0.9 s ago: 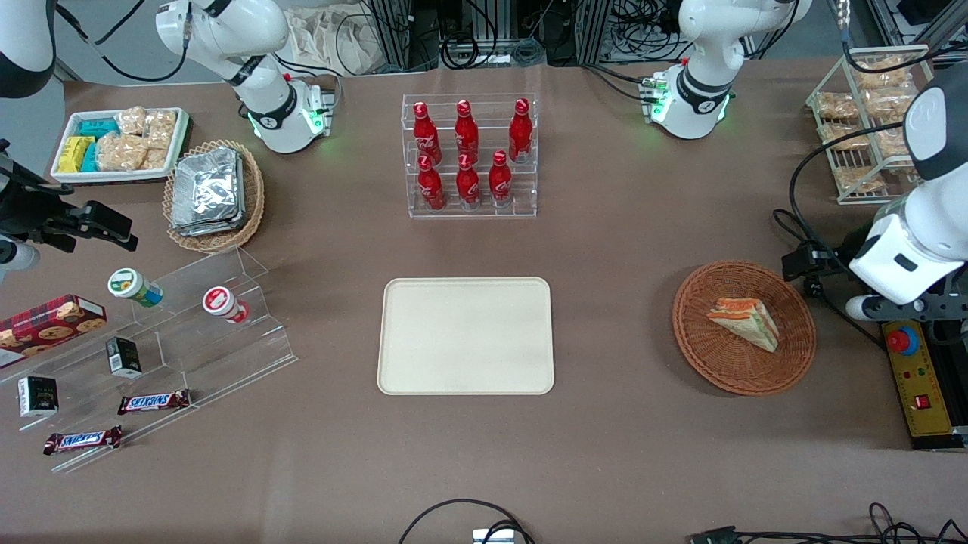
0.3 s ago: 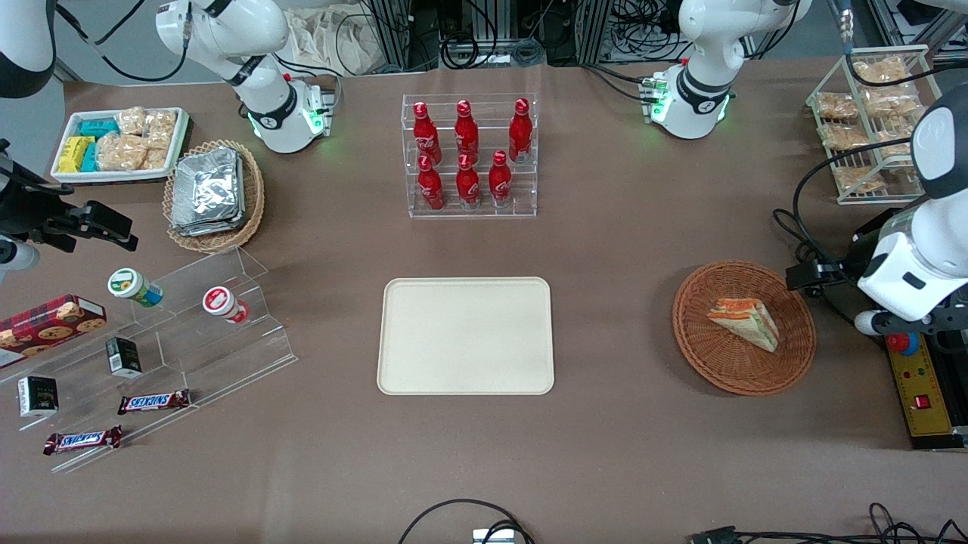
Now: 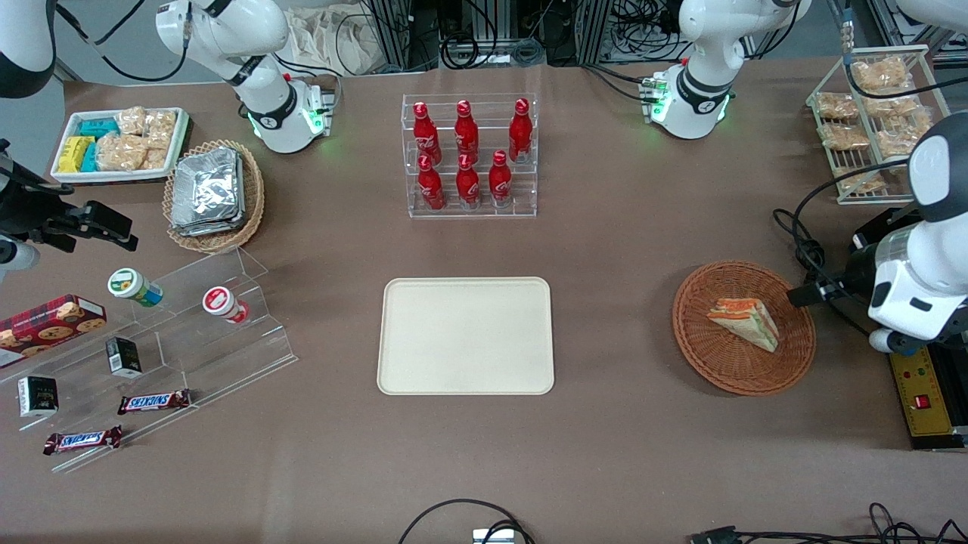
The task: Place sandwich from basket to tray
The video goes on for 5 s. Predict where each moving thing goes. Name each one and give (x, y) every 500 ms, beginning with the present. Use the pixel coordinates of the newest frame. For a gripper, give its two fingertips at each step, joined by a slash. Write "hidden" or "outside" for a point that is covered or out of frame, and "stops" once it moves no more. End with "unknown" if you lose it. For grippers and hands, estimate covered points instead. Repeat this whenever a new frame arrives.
wrapped triangular sandwich: (746, 322) (746, 322) (746, 322) (746, 322) (746, 322) (715, 328) (664, 339) (613, 350) hidden hidden hidden
gripper: (792, 299)/(841, 280) (761, 335)/(788, 301) (760, 337)/(771, 297) (751, 329)/(760, 290) (746, 327)/(752, 296) (757, 326)/(759, 313) (741, 323)/(746, 317) (632, 330)/(641, 328) (535, 331)/(542, 331) (525, 331)/(535, 331) (511, 339)/(550, 337)

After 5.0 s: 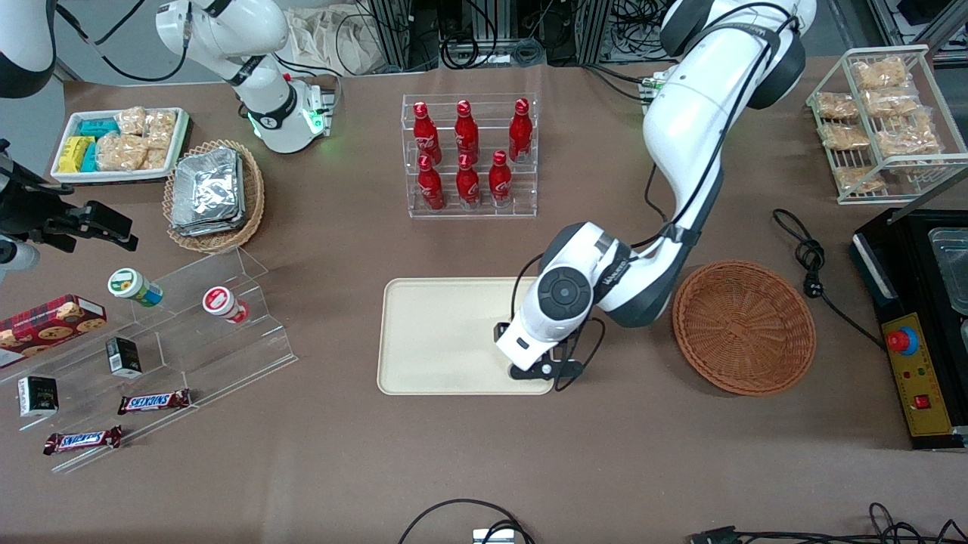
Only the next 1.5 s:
gripper: (511, 340)/(551, 337) (591, 328)/(635, 318) (683, 274)/(734, 265) (760, 278)/(814, 268)

